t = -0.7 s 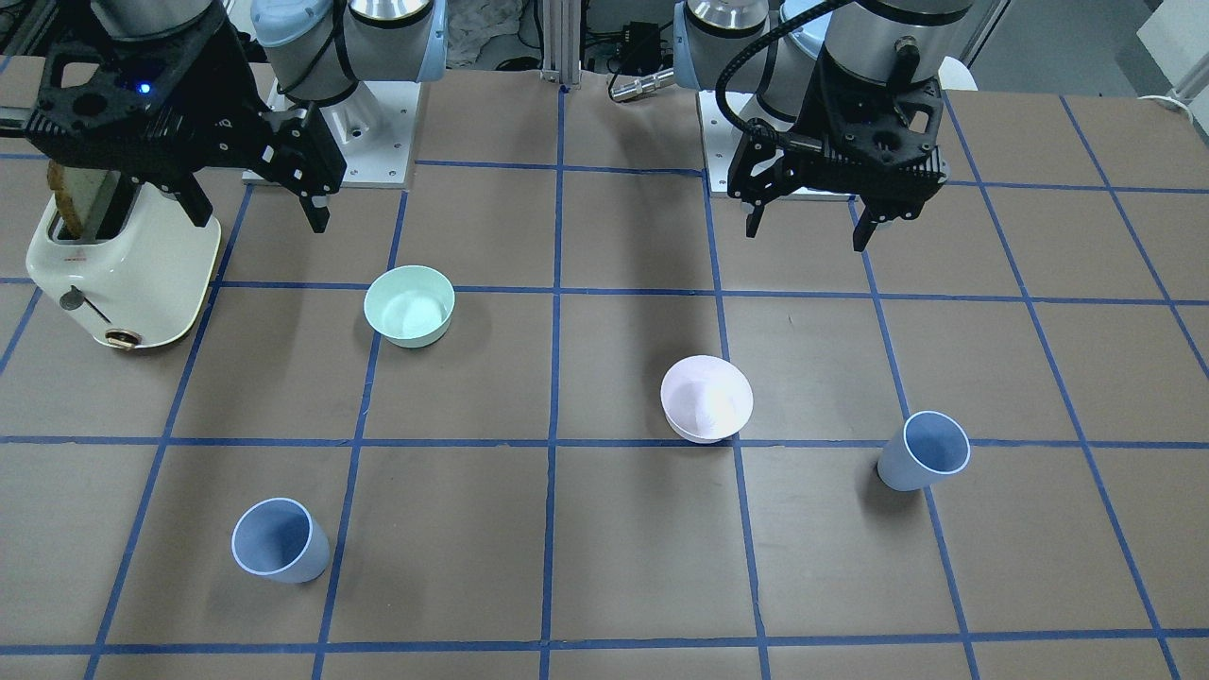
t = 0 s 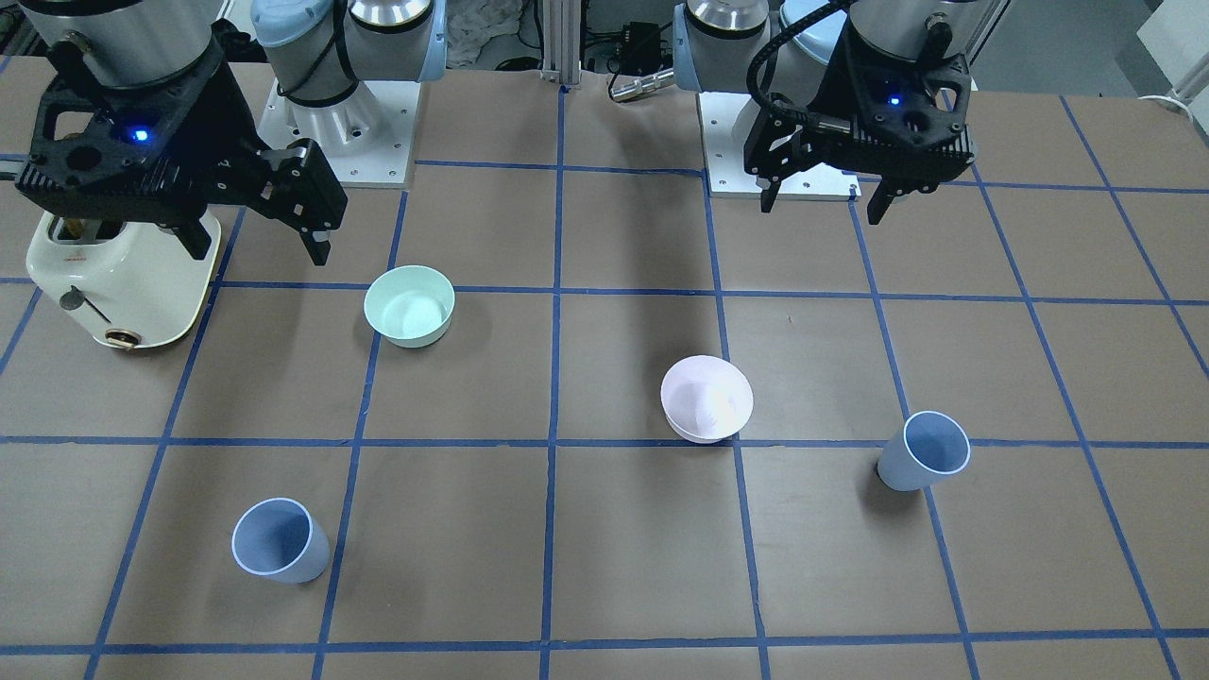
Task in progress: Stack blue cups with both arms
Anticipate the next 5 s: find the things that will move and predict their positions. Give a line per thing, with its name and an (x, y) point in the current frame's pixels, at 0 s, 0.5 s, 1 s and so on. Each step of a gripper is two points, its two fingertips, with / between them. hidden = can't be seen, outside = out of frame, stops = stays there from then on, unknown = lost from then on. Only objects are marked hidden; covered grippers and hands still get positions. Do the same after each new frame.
blue cup: (924, 451) (924, 451) (924, 451) (924, 451) (867, 444) (760, 430) (653, 417) (577, 406) (563, 406) stops
robot's left gripper: (869, 218)/(772, 208) (878, 303)/(787, 296) (936, 414)/(858, 422) (921, 425)/(868, 433) (898, 443)/(889, 444) (861, 439)/(858, 439) (656, 411)/(653, 411) (542, 395)/(539, 395) (538, 399)/(531, 400) (613, 368)/(547, 373) (753, 283)/(668, 279)
robot's right gripper: (320, 256)/(209, 251) (317, 254)/(204, 249) (315, 256)/(202, 251) (316, 257)/(204, 251) (319, 257)/(207, 251) (319, 257)/(208, 251) (319, 257)/(207, 251) (319, 256)/(208, 250) (319, 256)/(208, 250) (290, 294)/(177, 289) (228, 456)/(123, 455)

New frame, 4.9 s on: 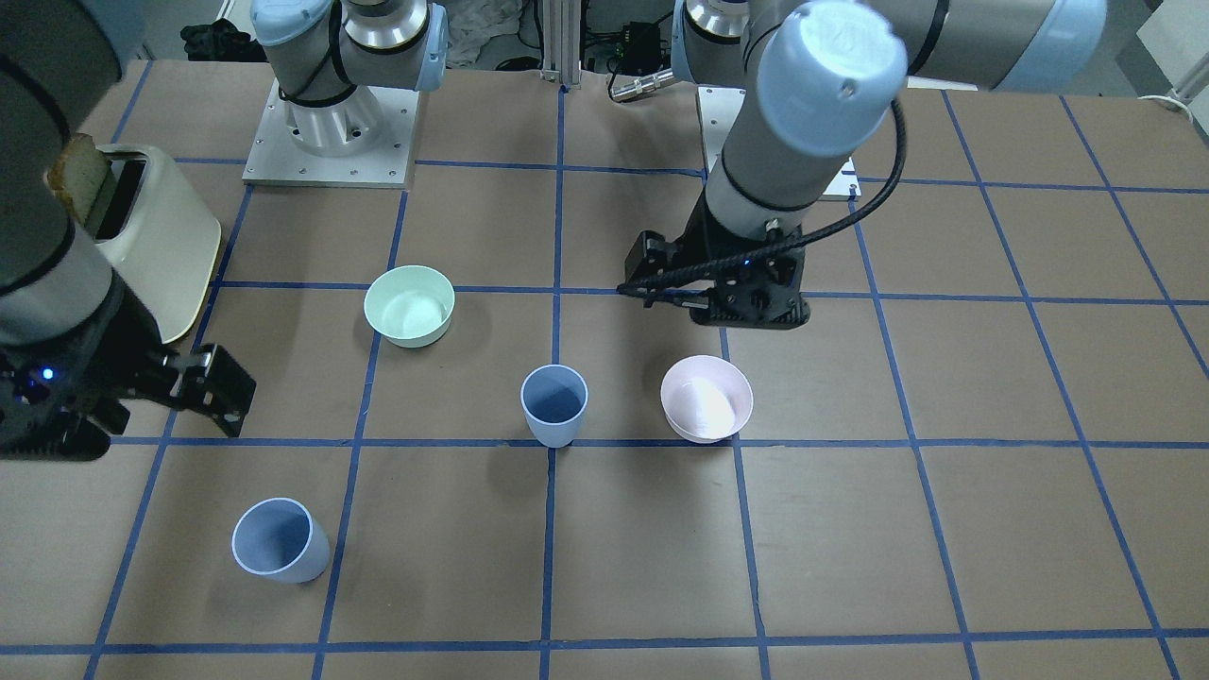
blue cup: (280, 540) (280, 540) (280, 540) (280, 540) (280, 540) (312, 521) (375, 484) (543, 390) (575, 371) (565, 373) (557, 378)
robot's left gripper: (734, 302)/(651, 299) (797, 230)/(706, 223) (827, 240)/(733, 234) (853, 254)/(755, 251) (856, 263)/(757, 261) (854, 259)/(755, 255) (857, 251)/(757, 248) stops
robot's right gripper: (237, 425)/(130, 423) (229, 534)/(137, 532) (256, 538)/(172, 534) (272, 537)/(197, 533) (270, 541)/(256, 540) (282, 526)/(278, 525) (425, 427)/(421, 427) (543, 360)/(539, 359) (542, 354)/(538, 353) (527, 360)/(524, 360) (526, 368)/(522, 367)

